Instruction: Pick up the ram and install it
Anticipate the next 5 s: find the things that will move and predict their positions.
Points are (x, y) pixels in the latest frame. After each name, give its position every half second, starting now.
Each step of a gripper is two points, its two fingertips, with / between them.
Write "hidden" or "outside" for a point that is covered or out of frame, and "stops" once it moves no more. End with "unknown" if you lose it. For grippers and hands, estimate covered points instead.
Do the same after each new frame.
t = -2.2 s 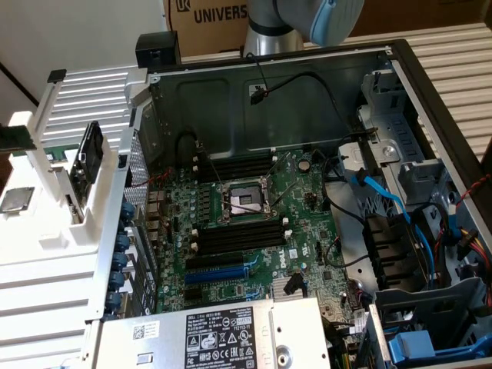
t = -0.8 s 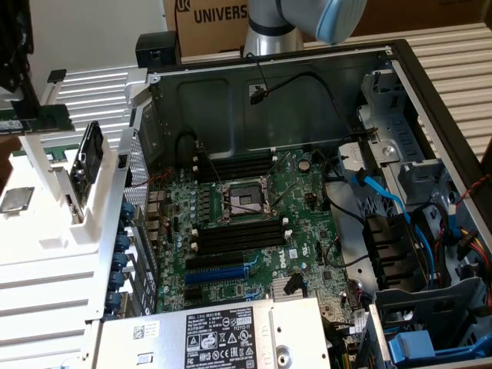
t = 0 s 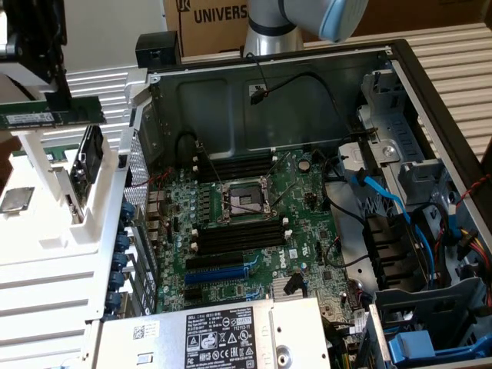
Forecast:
green RAM stick: (47, 114) (66, 110) (86, 107) (105, 105) (125, 103) (144, 103) (166, 106) (187, 111) (206, 120) (222, 128) (229, 135)
black robot gripper: (60, 111)/(61, 107) (80, 107)/(81, 103) (102, 104)/(103, 100) (121, 102)/(122, 98) (141, 100)/(142, 96) (161, 100)/(162, 96) (184, 104)/(184, 100) (205, 109)/(205, 105) (224, 118)/(224, 114) (240, 127)/(240, 123) (248, 133)/(248, 129)

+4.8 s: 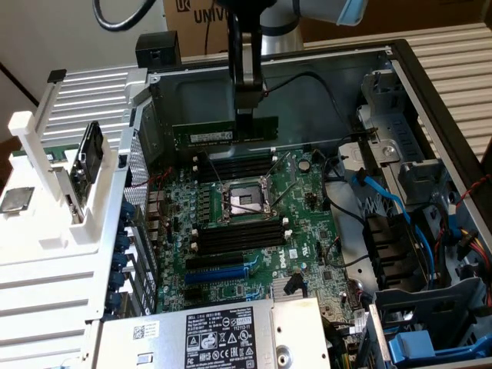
green RAM stick: (226, 132) (230, 137) (231, 139) (232, 139) (232, 140) (235, 143) (236, 146) (237, 148) (237, 151) (238, 156) (239, 164)
black robot gripper: (244, 131)/(244, 127) (250, 135)/(250, 131) (251, 137)/(251, 133) (252, 137)/(252, 133) (252, 138)/(252, 134) (254, 140)/(253, 137) (255, 143)/(254, 139) (255, 145)/(254, 141) (255, 148)/(254, 144) (255, 153)/(254, 149) (257, 161)/(256, 157)

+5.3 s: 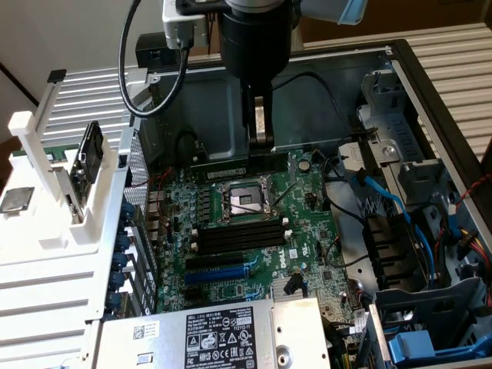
green RAM stick: (240, 168) (241, 173) (241, 178) (241, 183) (241, 188) (241, 193) (241, 200) (241, 206) (241, 210) (241, 213) (241, 215)
black robot gripper: (258, 165)/(257, 161) (258, 170)/(257, 166) (258, 175)/(258, 171) (258, 181)/(258, 177) (258, 186)/(258, 182) (259, 191)/(258, 187) (259, 197)/(258, 193) (258, 203)/(258, 199) (258, 208)/(258, 204) (258, 211)/(258, 207) (258, 213)/(258, 209)

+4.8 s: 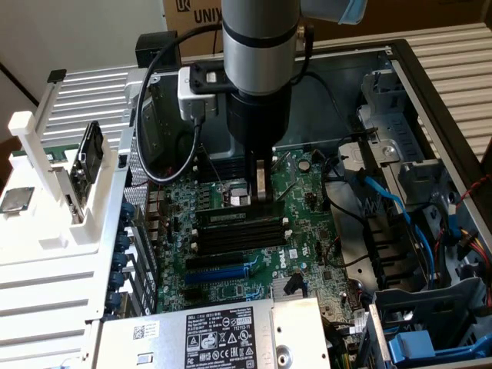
green RAM stick: (241, 214) (241, 216) (241, 219) (241, 223) (241, 224) (241, 226) (241, 228) stops
black robot gripper: (258, 212)/(258, 208) (258, 214)/(258, 210) (259, 217)/(258, 213) (259, 221)/(258, 217) (259, 222)/(258, 218) (259, 224)/(258, 220) (259, 225)/(258, 221) stops

